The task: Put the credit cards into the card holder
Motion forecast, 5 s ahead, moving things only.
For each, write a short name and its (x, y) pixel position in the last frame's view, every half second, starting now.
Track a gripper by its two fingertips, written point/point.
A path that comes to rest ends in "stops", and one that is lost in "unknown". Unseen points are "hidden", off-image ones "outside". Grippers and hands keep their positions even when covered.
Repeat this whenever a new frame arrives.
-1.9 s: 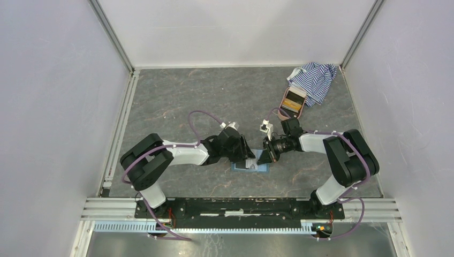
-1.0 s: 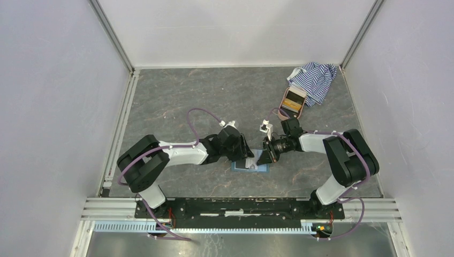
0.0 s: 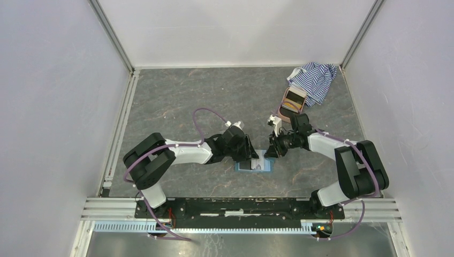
robot's left gripper: (252, 159)/(258, 157) (253, 160)/(258, 158) (254, 160)/(259, 159) (256, 161)/(261, 160) (256, 161)/(262, 160) (254, 156)/(262, 155) (247, 151)/(255, 151) (232, 146)/(245, 146) (249, 157)/(258, 157) (252, 160)/(261, 159) (252, 163)/(260, 161)
robot's right gripper: (264, 155)/(266, 154) (268, 150)/(270, 148) (273, 152)/(273, 152) (271, 153)/(271, 153) (273, 148)/(274, 147) (268, 150)/(269, 148) (267, 151)/(268, 149) (262, 155)/(263, 153) (261, 161)/(263, 157) (264, 159)/(267, 153) (267, 156)/(271, 150)

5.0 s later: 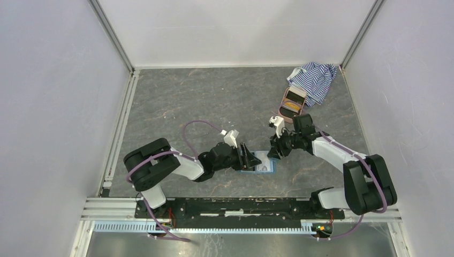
robot's right gripper: (268, 155)/(271, 150) (266, 156)/(269, 152) (267, 157)/(270, 153) (264, 158)/(267, 155) (266, 156)/(268, 154) (266, 153)/(266, 153) (265, 158)/(265, 158) (271, 155)/(272, 154) stops

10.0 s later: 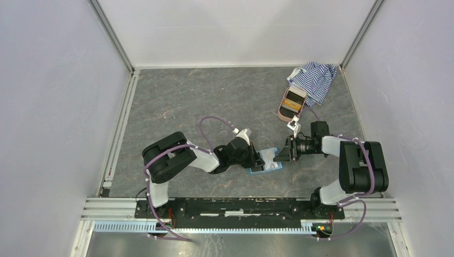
blue card holder: (265, 161) (265, 161) (265, 161) (265, 162) (264, 162) (263, 163) (262, 163) (257, 158) (253, 158) (250, 158) (249, 158)
robot's left gripper: (264, 163)/(264, 163) (264, 163)/(264, 163) (264, 163)/(264, 163) (262, 164)/(263, 163) (258, 164)/(260, 163) (257, 163)/(259, 162) (255, 162)/(257, 161) (253, 162)/(256, 160) (247, 160)/(250, 159) (245, 159)/(247, 158) (239, 159)/(241, 157)
robot's right gripper: (273, 159)/(275, 158) (272, 158)/(273, 157) (269, 159)/(270, 158) (266, 163)/(267, 162) (264, 167)/(264, 165) (263, 164)/(262, 161) (263, 166)/(262, 164) (258, 164)/(260, 159) (254, 159)/(255, 154) (247, 157)/(248, 152) (244, 158)/(244, 153)

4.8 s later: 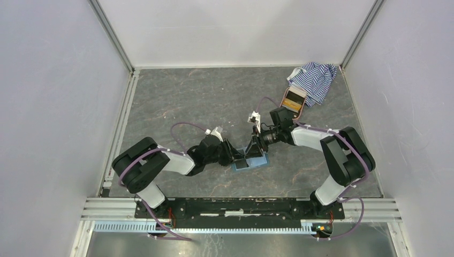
robot's left gripper: (241, 158)/(244, 157) (235, 159)/(237, 158) (228, 153)/(231, 151) (233, 154)/(236, 153) (231, 143)/(236, 141) (213, 131)/(225, 130) (213, 136)/(225, 135) (214, 139)/(226, 137) stops
robot's right gripper: (245, 157)/(246, 152) (243, 158)/(244, 154) (245, 159)/(245, 159) (244, 158)/(244, 157) (254, 142)/(254, 139) (272, 124)/(274, 121) (289, 97)/(293, 91) (288, 105)/(293, 96) (287, 108)/(292, 98) stops

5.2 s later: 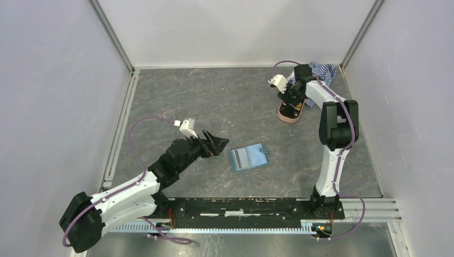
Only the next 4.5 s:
robot's right gripper: (289, 105)/(291, 102) (292, 100)/(292, 100) (294, 97)/(294, 97) (301, 93)/(301, 93) (301, 95)/(302, 94) (301, 95)/(301, 95) (300, 97)/(301, 96) (300, 96)/(300, 96) (299, 99)/(299, 99) (298, 102)/(299, 101)

